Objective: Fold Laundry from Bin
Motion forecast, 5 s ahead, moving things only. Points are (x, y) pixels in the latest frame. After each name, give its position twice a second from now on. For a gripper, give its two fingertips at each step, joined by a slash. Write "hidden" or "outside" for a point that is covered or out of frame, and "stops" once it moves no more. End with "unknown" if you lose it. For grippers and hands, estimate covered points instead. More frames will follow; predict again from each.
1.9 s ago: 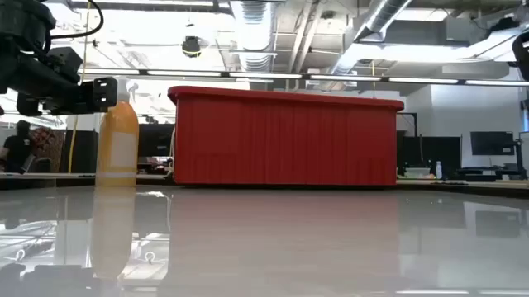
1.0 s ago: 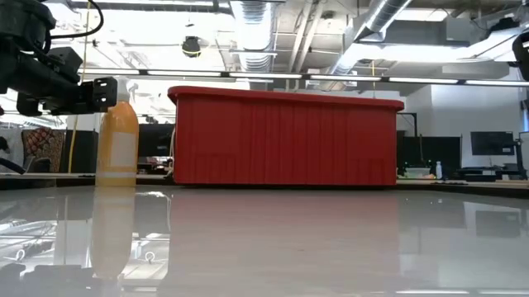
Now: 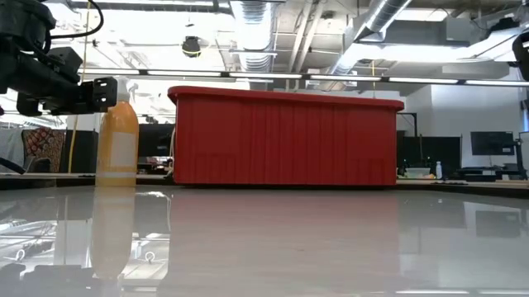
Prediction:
left gripper: (116, 86)/(112, 101) (116, 86)/(112, 101) (118, 88)/(114, 105) (136, 98)/(129, 112) (150, 66)/(147, 79) (176, 59)/(173, 70) (206, 62)/(202, 70) (216, 68)/(211, 74) (213, 76)/(207, 82) (211, 80)/(205, 87) (215, 75)/(209, 83)
right gripper: outside outside outside (488, 51)/(498, 51) (440, 23)/(450, 30) (387, 14)/(400, 20) (335, 10)/(354, 15) (310, 41)/(330, 45) (302, 95)/(323, 99) (303, 130)/(317, 133) (313, 95)/(318, 96)

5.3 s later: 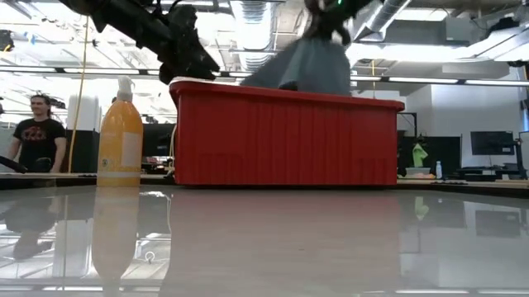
grey-blue pants: (299, 103) (298, 68) (342, 82) (409, 129) (408, 137) (406, 138) (396, 140) (363, 144) (303, 120) (256, 107) (240, 110)
left gripper: (220, 69)/(215, 78) (229, 32)/(228, 43) (237, 19)/(238, 32) (253, 47)/(252, 60) (285, 64)/(283, 77) (320, 66)/(318, 76) (326, 72)/(324, 80) (284, 59)/(283, 68) outside outside (222, 21)/(213, 35)
right gripper: (317, 40)/(324, 40) outside outside (407, 41)/(415, 43) (403, 66)/(412, 68) outside (496, 87)/(508, 95) (460, 130)/(469, 138) (340, 50)/(349, 56) (255, 2)/(264, 6) (239, 2)/(246, 8)

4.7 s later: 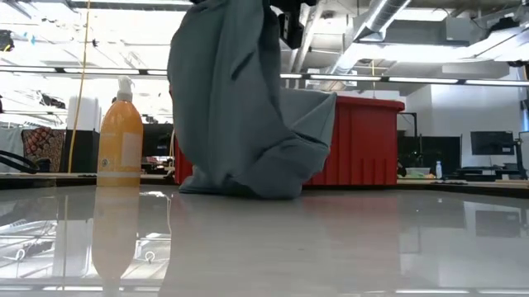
grey-blue pants: (242, 107) (238, 111) (224, 122) (211, 132) (205, 131) (199, 129) (198, 126) (215, 105) (269, 44) (311, 48) (408, 105)
left gripper: outside (222, 21)/(213, 35) (187, 31)/(180, 45) (153, 41)/(146, 56) (146, 40)/(136, 55) (129, 38)/(117, 52) (123, 33)/(111, 48) (141, 25)/(130, 39) outside outside outside
right gripper: (236, 0)/(244, 4) (241, 4)/(248, 10) (244, 46)/(251, 56) (247, 88)/(255, 102) (226, 112)/(235, 123) (224, 123)/(240, 130) (224, 156)/(241, 150) (240, 153)/(246, 157) outside outside outside

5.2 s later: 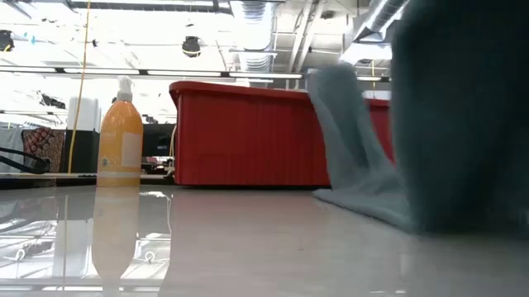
grey-blue pants: (446, 128) (430, 116) (372, 95) (375, 120) (364, 124) (359, 126) (355, 128) (350, 128) (345, 128) (348, 122) (379, 99)
left gripper: outside outside outside (255, 18)/(249, 32) (217, 8)/(208, 23) (188, 11)/(181, 24) (163, 12)/(156, 24) (139, 10)/(134, 23) (113, 10)/(109, 23) (101, 8)/(98, 21) outside

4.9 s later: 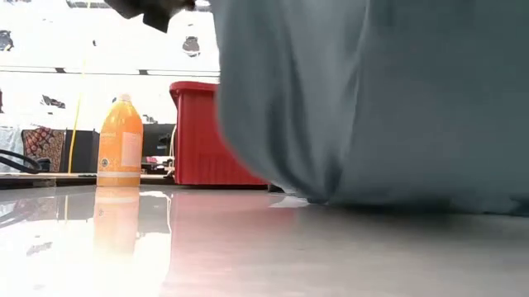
grey-blue pants: (376, 99) (388, 99) (332, 83) (343, 95) (356, 100) (364, 104) (364, 107) (386, 140) (399, 162) stops
left gripper: outside outside outside outside outside outside outside (405, 0)/(397, 12) (434, 5)/(426, 20) (435, 2)/(426, 11) (413, 0)/(405, 9)

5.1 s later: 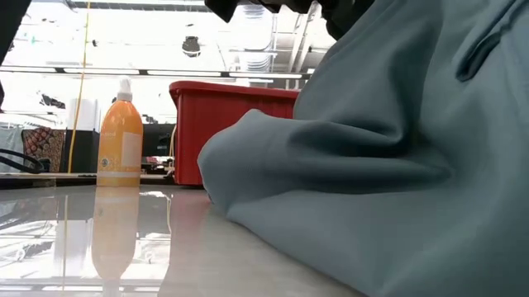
grey-blue pants: (401, 161) (397, 161) (392, 156) (387, 152) (385, 149) (375, 136) (363, 119) (351, 103) (319, 91) (250, 90) (152, 94)

